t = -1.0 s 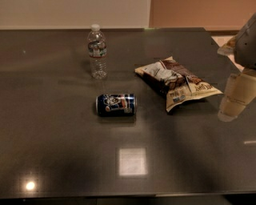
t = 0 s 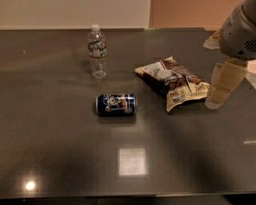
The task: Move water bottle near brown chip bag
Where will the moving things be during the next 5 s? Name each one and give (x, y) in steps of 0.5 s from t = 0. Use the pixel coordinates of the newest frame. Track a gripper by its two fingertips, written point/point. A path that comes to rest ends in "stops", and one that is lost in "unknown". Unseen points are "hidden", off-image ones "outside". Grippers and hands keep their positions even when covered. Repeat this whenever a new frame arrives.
robot gripper: (211, 106)/(205, 45) (197, 99)/(194, 43) (184, 91)/(182, 41) (170, 85)/(172, 39) (158, 82)/(166, 38) (145, 78)/(159, 36) (135, 74)/(152, 34) (128, 70)/(146, 32) (120, 65)/(139, 29) (113, 62)/(131, 28) (105, 60)/(124, 27)

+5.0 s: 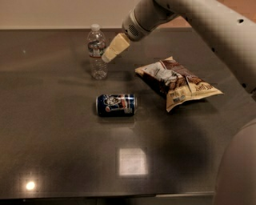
clear plastic water bottle: (98, 53) (98, 53) (98, 53) (98, 53) (101, 52) (104, 51) (112, 52) (125, 54) (134, 58) (137, 61) (139, 61)
robot gripper: (105, 60)/(124, 27) (99, 58)/(118, 26) (94, 56)/(112, 25) (92, 54)/(108, 26) (95, 52)/(105, 32) (98, 50)/(102, 38) (106, 49)/(110, 40) (120, 51)/(123, 43) (129, 55)/(132, 46) (133, 60)/(136, 50) (134, 61)/(138, 51)

